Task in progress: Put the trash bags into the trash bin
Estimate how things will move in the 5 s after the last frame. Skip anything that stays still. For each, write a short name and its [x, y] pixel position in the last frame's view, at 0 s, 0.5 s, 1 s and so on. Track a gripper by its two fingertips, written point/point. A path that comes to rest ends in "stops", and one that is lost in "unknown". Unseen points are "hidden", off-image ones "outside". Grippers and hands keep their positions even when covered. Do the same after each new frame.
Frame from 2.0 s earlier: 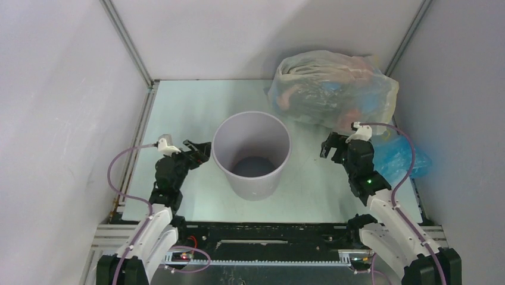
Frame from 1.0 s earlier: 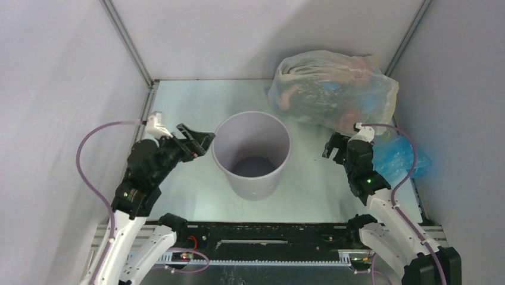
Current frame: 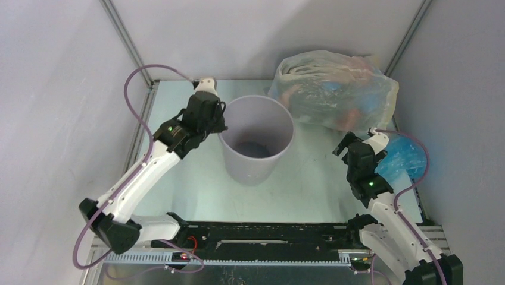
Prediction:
grey trash bin: [256, 138] [259, 126] [263, 120] stops
blue trash bag: [397, 161] [397, 160] [396, 159] [363, 159] [322, 158] [307, 199] [305, 184] [300, 176] [306, 183] [313, 190] [315, 190]
robot's left gripper: [222, 118]/[222, 118] [229, 102]/[231, 102] [222, 101]/[240, 97] [210, 125]/[226, 126] [226, 150]/[238, 156] [249, 167]/[257, 173] [258, 171]/[267, 183] [263, 176]/[276, 191] [250, 170]/[266, 179] [274, 177]/[287, 186] [284, 179]/[284, 179]
robot's right gripper: [343, 143]/[365, 155] [359, 148]/[378, 164] [369, 158]/[384, 175] [346, 146]/[346, 146] [338, 136]/[338, 136] [324, 151]/[324, 151] [322, 155]/[322, 155] [319, 155]/[319, 155] [320, 160]/[320, 160] [323, 167]/[323, 167] [327, 167]/[327, 167]

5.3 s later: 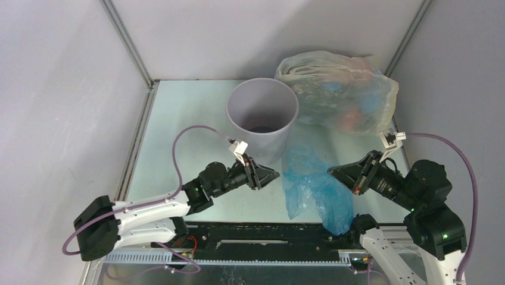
blue trash bag: [316, 190] [318, 190] [321, 189] [321, 188] [305, 180] [288, 172] [266, 127] [256, 88] [266, 73] [270, 60] [269, 69]
robot's left gripper: [274, 170]/[279, 173] [275, 171]/[290, 180] [292, 170]/[301, 177] [299, 167]/[302, 169] [284, 158]/[284, 158] [263, 153]/[263, 153] [239, 118]/[239, 118] [190, 64]/[190, 64] [232, 46]/[232, 46] [230, 24]/[230, 24] [240, 53]/[240, 53]
robot's right gripper: [328, 167]/[328, 167] [328, 167]/[328, 167] [328, 168]/[328, 168] [328, 168]/[328, 168] [329, 172]/[329, 172] [328, 168]/[328, 168] [320, 125]/[320, 125] [322, 49]/[322, 49] [321, 33]/[321, 33] [323, 18]/[323, 18] [316, 44]/[316, 44]

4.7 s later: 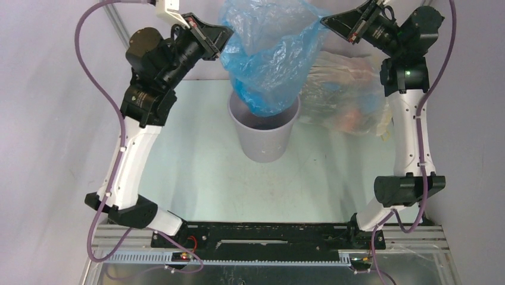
blue trash bag: [270, 50] [269, 86] [265, 104] [264, 118] [264, 122] [263, 122] [262, 123] [263, 125] stops
robot's left gripper: [232, 27]/[232, 27] [238, 73]/[238, 73] [232, 93]/[232, 93] [229, 117]/[229, 117] [228, 114]/[228, 114] [228, 113]/[228, 113] [226, 113]/[226, 113] [226, 111]/[226, 111] [228, 109]/[228, 109] [228, 113]/[228, 113] [228, 115]/[228, 115]
robot's right gripper: [323, 19]/[323, 19] [313, 65]/[313, 65] [312, 90]/[312, 90] [309, 118]/[310, 118] [303, 124]/[322, 116] [300, 117]/[317, 113] [302, 122]/[302, 122] [304, 121]/[314, 121] [292, 88]/[303, 83] [265, 94]/[275, 90] [270, 100]/[270, 100]

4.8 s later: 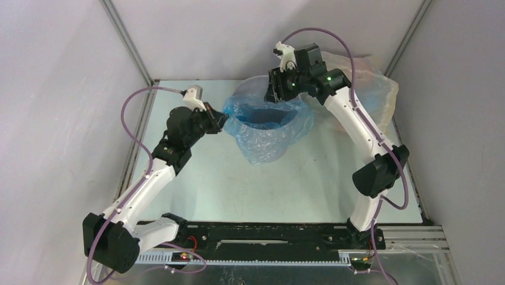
blue trash bag: [267, 126] [267, 123] [264, 106] [263, 106] [261, 109] [259, 116] [259, 119] stops
robot's left gripper: [228, 115]/[228, 115] [227, 113]/[227, 113] [226, 99]/[226, 99] [223, 92]/[225, 91] [229, 101]/[232, 100] [222, 106]/[229, 103] [209, 113]/[221, 108] [210, 128]/[220, 123] [212, 126]/[219, 121] [215, 124]/[221, 119] [223, 122]/[225, 119]
robot's right gripper: [266, 99]/[274, 95] [271, 87]/[271, 87] [277, 65]/[277, 65] [278, 64]/[278, 64] [281, 76]/[281, 76] [285, 97]/[285, 97] [292, 94]/[297, 95] [302, 91]/[316, 92] [294, 108]/[302, 107] [300, 111]/[301, 111] [304, 114]/[304, 114]

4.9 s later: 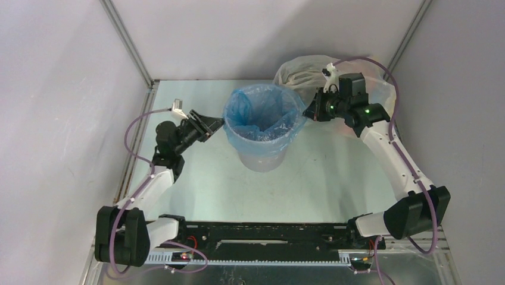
robot's left gripper: [222, 123]/[225, 119] [227, 120]/[227, 120] [229, 121]/[229, 121] [226, 126]/[226, 126] [219, 127]/[221, 126] [216, 120]/[221, 118] [220, 108]/[227, 105] [224, 110]/[230, 106] [225, 111]/[232, 107] stops
robot's right gripper: [304, 114]/[304, 114] [302, 128]/[302, 128] [293, 136]/[294, 136] [298, 140]/[298, 140] [311, 126]/[311, 126] [284, 103]/[284, 103] [261, 118]/[261, 118] [265, 132]/[265, 132] [269, 143]/[269, 143] [272, 147]/[272, 147] [274, 155]/[274, 155]

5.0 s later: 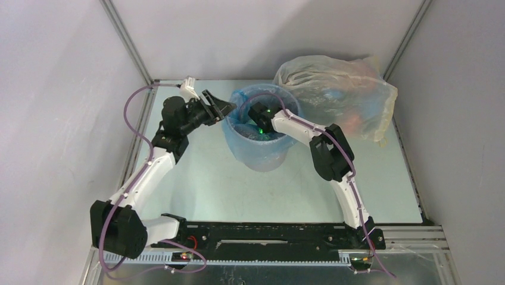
robot's left gripper: [227, 109]/[235, 105] [227, 109]/[236, 105] [228, 107]/[234, 105] [229, 109]/[234, 106] [225, 109]/[232, 106] [221, 110]/[229, 107] [203, 116]/[219, 111] [187, 141]/[205, 132] [186, 142]/[205, 135] [174, 137]/[196, 132] [163, 144]/[184, 138]
robot's right gripper: [274, 155]/[274, 155] [273, 156]/[273, 156] [274, 153]/[274, 153] [272, 143]/[272, 143] [273, 125]/[273, 125] [279, 113]/[280, 112] [301, 118]/[325, 110] [319, 144]/[342, 142] [334, 138]/[357, 140] [331, 141]/[353, 140] [335, 139]/[358, 141]

